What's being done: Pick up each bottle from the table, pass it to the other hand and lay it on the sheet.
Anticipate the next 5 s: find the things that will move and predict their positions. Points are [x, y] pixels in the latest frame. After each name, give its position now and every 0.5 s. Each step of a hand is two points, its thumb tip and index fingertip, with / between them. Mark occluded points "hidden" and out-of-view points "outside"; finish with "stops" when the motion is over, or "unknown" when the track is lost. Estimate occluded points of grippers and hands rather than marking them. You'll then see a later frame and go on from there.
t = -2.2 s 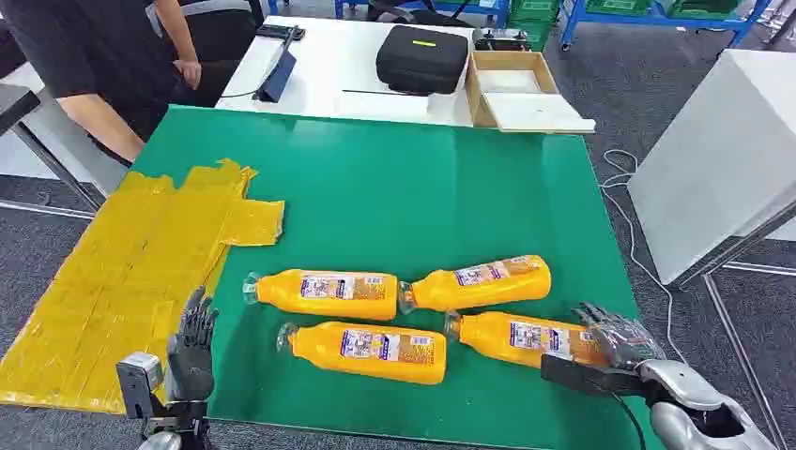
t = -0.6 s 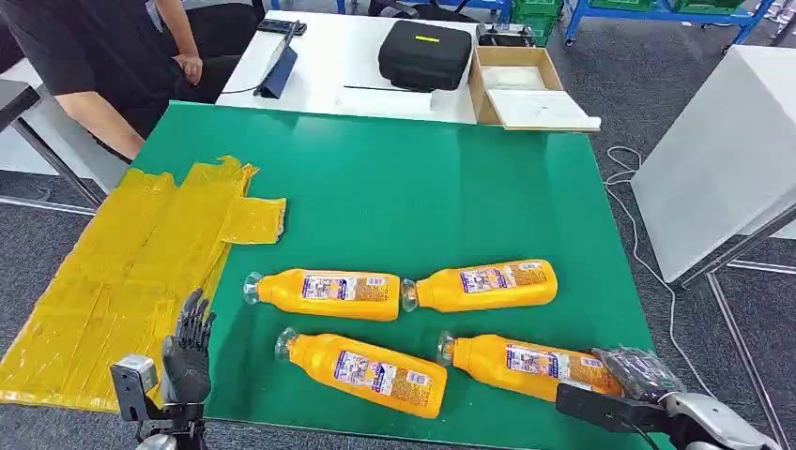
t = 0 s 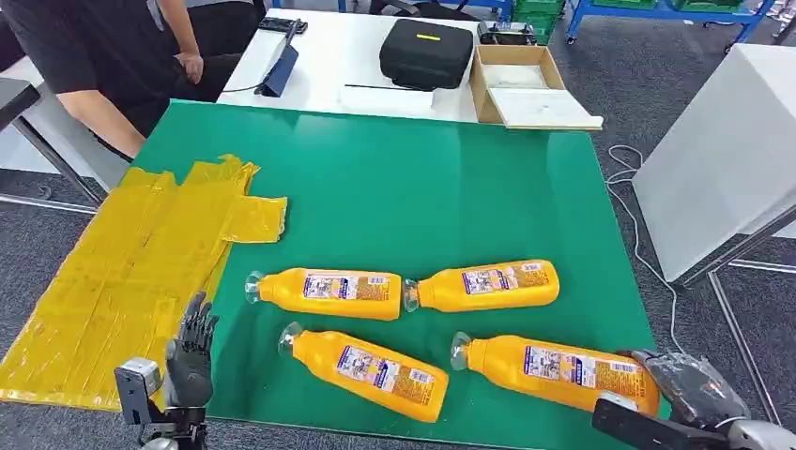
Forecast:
orange bottle: [562, 373] [570, 349] [555, 293] [529, 250] [486, 223] [397, 206] [314, 218] [290, 223] [274, 232] stops
left robot hand: [172, 341]/[203, 293] [176, 338]/[207, 289] [185, 328]/[216, 280] [196, 321]/[230, 273] [220, 310]/[252, 262] [269, 285]/[265, 233] [298, 259]/[255, 205] [292, 243]/[255, 186] [280, 240]/[258, 172] [273, 236]/[257, 190] [269, 234]/[264, 192]
right robot hand: [626, 408]/[618, 353] [635, 394]/[628, 332] [624, 342]/[619, 279] [597, 305]/[598, 238] [544, 287]/[554, 216] [451, 275]/[464, 206] [372, 283]/[386, 220] [351, 283]/[366, 227] [326, 298]/[340, 246] [312, 313]/[328, 259] [313, 312]/[329, 259]

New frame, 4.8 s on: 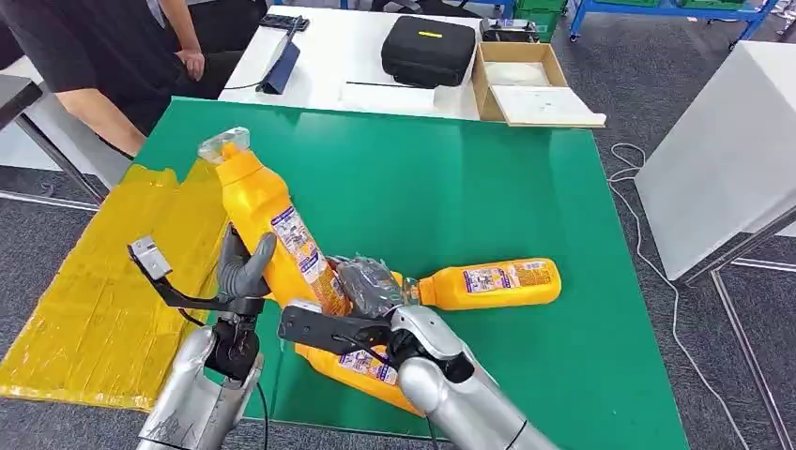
orange bottle: [279, 232] [275, 234] [257, 239] [232, 237] [178, 205] [133, 193] [179, 215] [224, 237] [248, 232] [257, 209] [266, 186]
left robot hand: [270, 235]/[261, 193] [267, 234]/[267, 190] [247, 234]/[243, 188] [227, 229]/[210, 185] [208, 204]/[153, 171] [182, 204]/[160, 141] [220, 231]/[216, 173] [258, 258]/[271, 205] [215, 251]/[226, 206] [116, 223]/[113, 187] [17, 194]/[0, 168]
right robot hand: [311, 313]/[327, 259] [317, 311]/[332, 260] [397, 263]/[414, 204] [474, 225]/[491, 159] [517, 220]/[524, 152] [476, 200]/[478, 136] [449, 210]/[447, 148] [422, 220]/[416, 160] [426, 238]/[425, 176] [450, 262]/[459, 194] [474, 286]/[493, 211]

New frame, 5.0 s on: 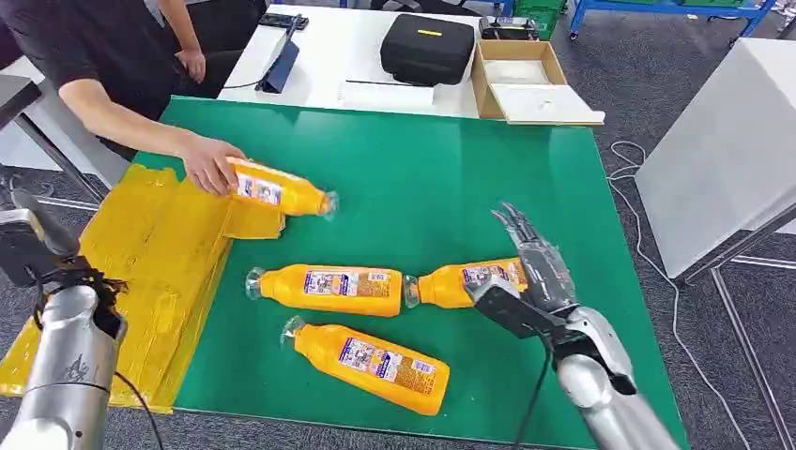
orange bottle: [266, 186] [236, 91] [239, 75] [246, 75] stops
orange bottle: [486, 285] [486, 285] [486, 285] [486, 285] [486, 285] [486, 285] [486, 285] [492, 283] [495, 281] [492, 274] [488, 226]
left robot hand: [17, 194]/[0, 168] [15, 165]/[0, 134] [28, 145]/[5, 110] [45, 122]/[17, 75] [53, 122]/[27, 77] [50, 124]/[22, 82] [50, 114]/[22, 71] [61, 102]/[30, 61] [67, 94]/[36, 54] [71, 97]/[45, 55] [93, 110]/[63, 70]
right robot hand: [474, 286]/[493, 211] [570, 309]/[567, 236] [591, 328]/[576, 259] [576, 303]/[562, 242] [550, 302]/[530, 246] [510, 298]/[493, 242] [494, 296]/[469, 240] [507, 302]/[485, 248] [514, 305]/[498, 253] [511, 298]/[500, 250] [512, 253]/[503, 202]
human hand on the left: [245, 155]/[236, 188] [227, 103]/[250, 119] [229, 94]/[261, 107] [231, 94]/[262, 108] [172, 107]/[173, 122] outside outside outside outside outside outside

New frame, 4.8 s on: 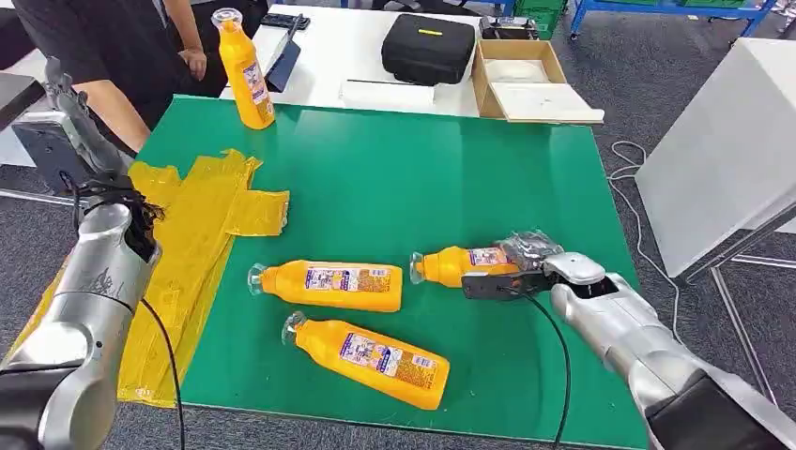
orange bottle: [486, 266] [490, 167] [472, 87] [374, 92] [320, 113] [302, 117] [293, 118] [279, 135] [246, 158] [224, 160] [211, 163]
left robot hand: [77, 102]/[53, 60] [118, 121]/[77, 86] [164, 138]/[110, 106] [226, 138]/[179, 97] [258, 131]/[223, 87] [279, 138]/[244, 93] [287, 144]/[254, 94] [278, 142]/[248, 87] [263, 156]/[233, 98] [258, 164]/[230, 101] [247, 165]/[225, 119]
right robot hand: [506, 290]/[496, 242] [521, 199]/[512, 142] [513, 128]/[506, 64] [419, 138]/[417, 76] [364, 162]/[364, 101] [351, 167]/[351, 106] [342, 169]/[343, 110] [327, 186]/[329, 132] [298, 209]/[298, 150] [283, 214]/[280, 148] [275, 216]/[268, 146]

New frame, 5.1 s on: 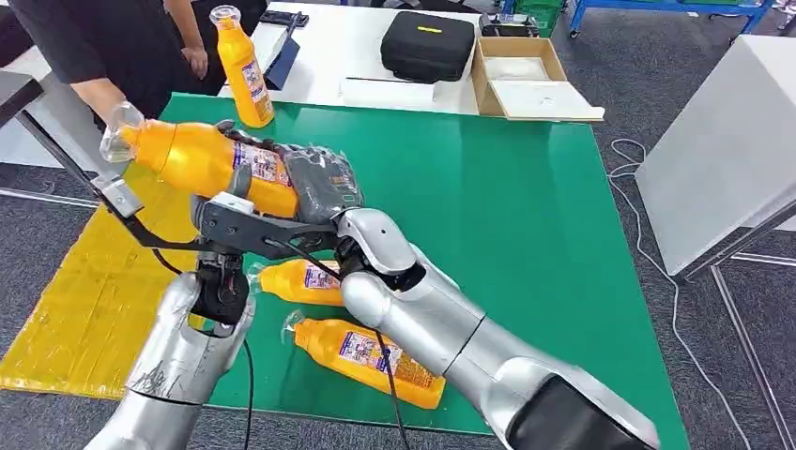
orange bottle: [209, 164] [207, 170] [206, 172] [195, 173] [153, 175] [128, 166] [127, 189] [141, 214] [159, 225] [177, 236] [183, 245]
left robot hand: [245, 165]/[224, 123] [240, 172]/[222, 129] [228, 169]/[213, 129] [209, 163]/[192, 128] [156, 159]/[141, 132] [137, 186]/[132, 129] [153, 227]/[158, 158] [168, 244]/[165, 183] [176, 250]/[155, 188] [185, 255]/[146, 193] [179, 256]/[134, 196]
right robot hand: [274, 216]/[266, 145] [273, 223]/[262, 149] [272, 232]/[259, 148] [292, 217]/[295, 129] [383, 132]/[403, 60] [457, 115]/[475, 56] [442, 204]/[445, 142] [390, 275]/[381, 204] [349, 310]/[329, 228] [307, 344]/[278, 252] [297, 333]/[261, 252]

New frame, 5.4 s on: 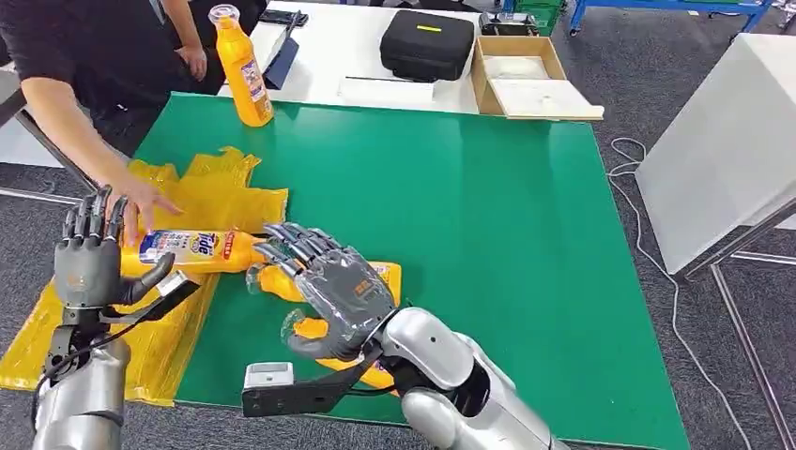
orange bottle: [187, 251] [187, 171] [169, 81] [200, 87] [225, 92] stops
orange bottle: [369, 363] [369, 360] [369, 358] [369, 356] [369, 354] [369, 354] [369, 359] [373, 364] [377, 336] [377, 302] [369, 267]
right robot hand: [296, 315]/[255, 246] [311, 331]/[287, 249] [321, 344]/[311, 251] [334, 363]/[325, 277] [347, 380]/[337, 300] [362, 390]/[345, 313] [384, 405]/[362, 332] [387, 403]/[368, 337] [388, 378]/[376, 309] [388, 348]/[385, 276] [386, 318]/[392, 244]
human hand on the left: [180, 213]/[149, 232] [174, 154]/[169, 185] [168, 99]/[198, 126] [186, 90]/[198, 114] [211, 80]/[214, 101] [251, 68]/[270, 88] [211, 62]/[228, 77] [190, 41]/[205, 53] outside outside outside

